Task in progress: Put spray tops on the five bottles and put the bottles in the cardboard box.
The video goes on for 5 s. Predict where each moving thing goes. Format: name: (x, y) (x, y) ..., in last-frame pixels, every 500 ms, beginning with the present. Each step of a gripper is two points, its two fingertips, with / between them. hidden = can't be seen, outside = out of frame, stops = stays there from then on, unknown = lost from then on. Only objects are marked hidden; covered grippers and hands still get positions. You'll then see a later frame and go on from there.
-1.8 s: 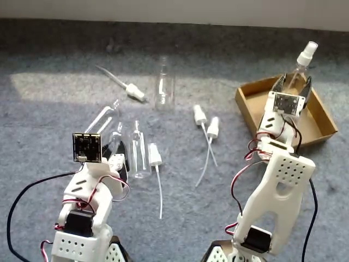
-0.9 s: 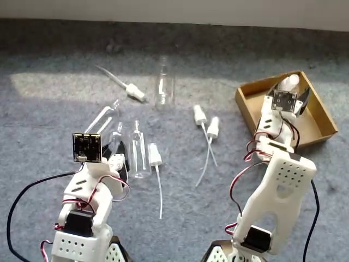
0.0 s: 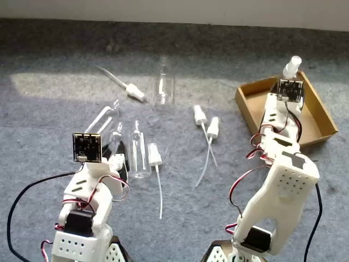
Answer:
clear plastic bottle: (285, 93) (289, 85) (291, 83) (295, 80) (298, 75) (297, 76) (297, 76) (297, 76) (297, 77) (296, 80) (297, 80)
white spray top with tube: (290, 74) (301, 63) (305, 61) (311, 58) (314, 54) (314, 55) (314, 56) (314, 56) (315, 57) (312, 59) (312, 59)
right gripper: (276, 84)/(302, 88) (280, 80)/(303, 87) (282, 79)/(304, 87) (286, 73)/(308, 85) (290, 67)/(311, 81) (291, 67)/(311, 81) (291, 68)/(310, 81) (291, 68)/(310, 81) (291, 69)/(310, 82) stops

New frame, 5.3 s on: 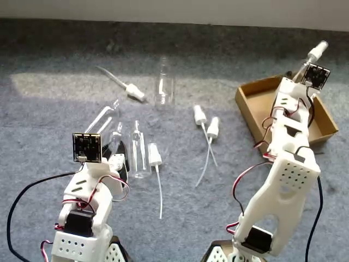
clear plastic bottle: (299, 80) (306, 66) (313, 64) (313, 64) (292, 68) (275, 79) (233, 91) (191, 109) (192, 109) (193, 109) (199, 110)
white spray top with tube: (313, 58) (321, 44) (323, 40) (323, 36) (300, 35) (284, 45) (232, 57) (182, 77) (183, 77) (184, 77) (192, 78)
left gripper: (111, 143)/(121, 141) (111, 143)/(121, 141) (111, 143)/(121, 141) (110, 143)/(121, 142) (109, 148)/(119, 149) (107, 140)/(117, 140) (128, 116)/(137, 117) (125, 80)/(139, 79) (140, 87)/(153, 87) (155, 94)/(167, 95) (164, 98)/(175, 100)
right gripper: (290, 71)/(310, 83) (296, 61)/(318, 71) (298, 61)/(325, 67) (296, 61)/(327, 66) (276, 62)/(309, 62) (260, 74)/(294, 73) (216, 87)/(248, 82) (176, 109)/(201, 96) (176, 109)/(203, 96) (177, 109)/(204, 95) (183, 108)/(210, 96)

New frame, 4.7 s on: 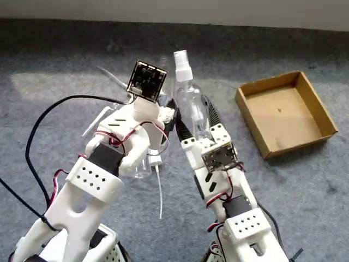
clear plastic bottle: (194, 109) (203, 111) (215, 96) (221, 95) (232, 102) (199, 135) (190, 155) (191, 162) (192, 170) (190, 176) (192, 180)
white spray top with tube: (185, 77) (196, 78) (214, 62) (224, 60) (235, 69) (190, 109) (178, 132) (177, 139) (179, 148) (170, 149) (167, 149)
left gripper: (161, 97)/(173, 99) (166, 99)/(177, 102) (151, 112)/(161, 114) (145, 133)/(153, 135) (128, 135)/(136, 137) (103, 131)/(111, 131) stops
right gripper: (177, 109)/(204, 95) (188, 108)/(213, 97) (198, 93)/(226, 87) (205, 91)/(234, 89) (216, 99)/(245, 94) (186, 138)/(211, 126) (180, 158)/(204, 145) (181, 163)/(203, 149) (183, 172)/(204, 158) (181, 181)/(204, 164) (182, 185)/(205, 167)

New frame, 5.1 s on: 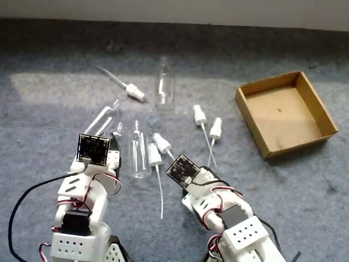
right gripper: (182, 186)/(205, 167) (184, 191)/(209, 167) (185, 185)/(211, 158) (184, 180)/(211, 154) (181, 179)/(207, 159) (181, 185)/(207, 169) (182, 190)/(206, 172) (182, 191)/(206, 172) (181, 188)/(205, 170) (180, 185)/(201, 168) (180, 185)/(199, 170)

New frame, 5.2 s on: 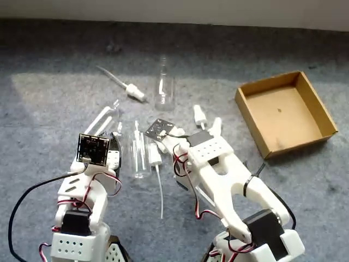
white spray top with tube: (167, 149) (167, 149) (162, 145) (162, 144) (162, 144) (162, 144) (162, 144) (162, 144) (162, 144) (160, 145) (160, 139)
left gripper: (105, 133)/(112, 133) (105, 133)/(112, 133) (99, 138)/(109, 140) (113, 135)/(124, 138) (131, 131)/(144, 134) (147, 128)/(163, 131) (149, 131)/(172, 136) (146, 138)/(169, 142) (145, 142)/(167, 146) (145, 143)/(162, 147) (151, 132)/(162, 134)
right gripper: (180, 185)/(199, 170) (180, 185)/(199, 170) (178, 177)/(198, 163) (179, 179)/(199, 165) (181, 183)/(200, 169) (183, 186)/(201, 171) stops

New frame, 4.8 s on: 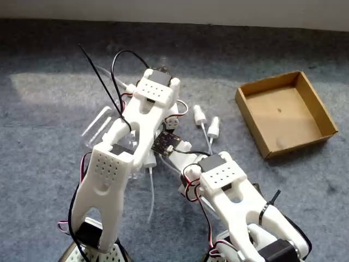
clear plastic bottle: (193, 182) (194, 182) (196, 176) (199, 169) (203, 161) (208, 151) (213, 142) stops
white spray top with tube: (156, 149) (167, 124) (160, 108) (152, 91) (155, 91) (160, 96) (165, 101) (175, 88) (186, 71) (193, 81) (201, 104)
left gripper: (146, 142)/(156, 145) (159, 116)/(170, 117) (150, 91)/(162, 91) (141, 66)/(153, 66) (143, 66)/(157, 66) (147, 71)/(165, 73) (151, 77)/(172, 79) (161, 64)/(182, 66) (172, 45)/(192, 48) (180, 59)/(197, 62) (191, 85)/(205, 87)
right gripper: (183, 186)/(201, 171) (181, 187)/(202, 174) (183, 181)/(206, 167) (185, 174)/(209, 161) (188, 162)/(213, 149) (191, 149)/(217, 135) (195, 136)/(221, 122) (194, 134)/(221, 120) (193, 134)/(221, 121) stops

